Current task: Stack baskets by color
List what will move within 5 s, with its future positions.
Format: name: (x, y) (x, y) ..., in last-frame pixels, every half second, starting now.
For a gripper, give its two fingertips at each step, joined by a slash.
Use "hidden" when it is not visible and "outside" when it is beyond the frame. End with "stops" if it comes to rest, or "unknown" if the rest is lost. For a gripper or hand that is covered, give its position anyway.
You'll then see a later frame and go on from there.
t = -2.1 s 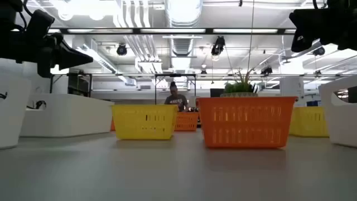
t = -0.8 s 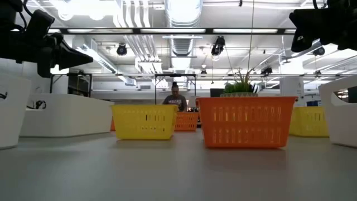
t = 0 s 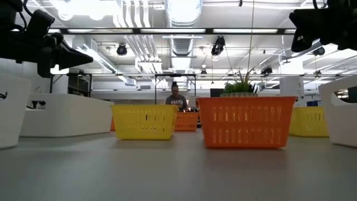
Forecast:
robot's left gripper: (92, 63)/(92, 63) (92, 62)/(92, 63) (91, 36)/(91, 36) outside outside outside (153, 52)/(153, 52) (159, 63)/(159, 63) (167, 74)/(167, 74) (190, 61)/(195, 56) (231, 2)/outside
robot's right gripper: (288, 25)/(286, 27) (288, 25)/(286, 27) (288, 26)/(286, 29) (283, 30)/(282, 33) (282, 9)/(280, 12) outside outside (290, 2)/(288, 4) stops

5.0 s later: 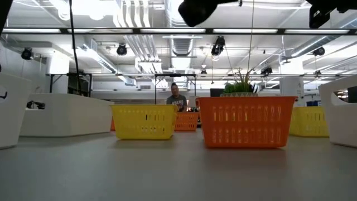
yellow slotted plastic basket: (144, 122) (144, 122) (144, 122) (144, 122) (144, 122) (144, 122) (144, 122) (153, 109) (188, 66) (216, 72) (230, 93)
orange slotted plastic basket: (246, 122) (246, 122) (246, 122) (246, 122) (246, 122) (246, 122) (246, 122) (246, 122) (310, 122) stops
robot's left gripper: (231, 2)/outside outside outside (209, 21)/(214, 8) (179, 53)/(177, 47) (157, 92)/(154, 90) (151, 107)/(148, 107) (141, 89)/(141, 89) (157, 47)/(157, 47) (188, 68)/(188, 68) (207, 88)/(207, 88)
robot's right gripper: (293, 1)/(291, 3) outside/(293, 1) outside outside outside outside outside outside outside outside outside

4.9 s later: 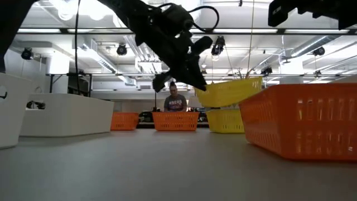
yellow slotted plastic basket: (229, 93) (233, 96) (234, 107) (235, 109) (235, 109) (236, 111) (239, 119) stops
robot's left gripper: (203, 86)/(203, 86) (210, 92)/(210, 92) (211, 89)/(208, 93) (217, 64)/(216, 67) (213, 82)/(213, 82) (209, 87)/(209, 87) (207, 89)/(207, 89) (208, 32)/(208, 32) (174, 10)/(174, 10) (157, 19)/(157, 19) (136, 10)/(136, 9)
robot's right gripper: outside outside outside outside outside outside outside outside outside/(252, 2) (241, 4)/(239, 7) (275, 55)/(274, 58)

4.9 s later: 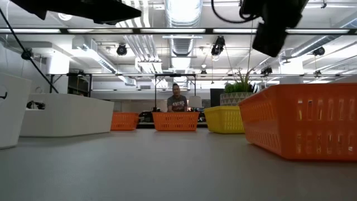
orange slotted plastic basket: (310, 122) (310, 122) (310, 122) (308, 121) (232, 94) (178, 62) (169, 58) (164, 84) (168, 97) (171, 98) (172, 98)
robot's left gripper: (138, 12)/(138, 12) (137, 11)/(137, 11) (137, 12)/(137, 12) (139, 21)/(139, 21) (134, 34)/(134, 34) (129, 27)/(129, 27) (117, 20)/(117, 20) (113, 19)/(113, 19) (114, 22)/(114, 22) stops
robot's right gripper: (260, 44)/(259, 47) (280, 62)/(275, 70) (276, 96)/(266, 103) (277, 124)/(274, 125) (249, 105)/(249, 105) (199, 71)/(199, 71) (188, 59)/(188, 59) (185, 87)/(185, 87) (186, 93)/(187, 93) (191, 94)/(191, 94) (192, 93)/(192, 93)

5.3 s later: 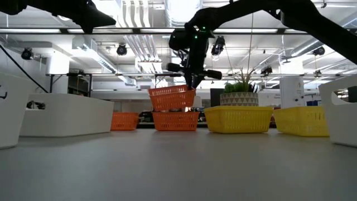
orange slotted plastic basket: (172, 98) (174, 101) (175, 109) (173, 119) stops
robot's left gripper: (115, 22)/(115, 22) (115, 22)/(115, 22) (115, 22)/(115, 22) (115, 22)/(115, 22) (121, 27)/(121, 27) (131, 36)/(131, 36) (140, 35)/(140, 35) (152, 33)/(152, 33) (161, 35)/(161, 35) (166, 40)/(166, 40) (166, 41)/(166, 41)
robot's right gripper: (192, 94)/(192, 94) (196, 94)/(196, 94) (192, 93)/(196, 94) (185, 81)/(191, 83) (153, 59)/(154, 59) (163, 65)/(163, 65) (188, 45)/(188, 45) (210, 27)/(210, 27) outside (246, 3)/(246, 3) (248, 9)/(248, 9)

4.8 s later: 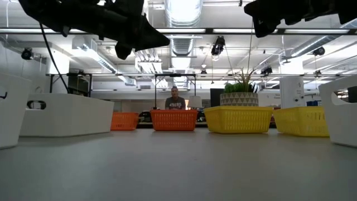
white plastic bin with handles: (353, 111) (353, 111) (353, 111) (353, 111) (353, 111) (353, 111) (353, 111) (353, 111) (351, 110) (343, 105) (296, 103)
robot's left gripper: (166, 41)/(166, 41) (175, 24)/(175, 24) (123, 31)/(123, 31) outside outside outside outside outside outside outside outside
robot's right gripper: (247, 8)/(247, 8) (249, 10)/(249, 10) (251, 12)/(251, 12) (253, 9)/(253, 9) (254, 7)/(254, 7) outside outside outside outside outside outside

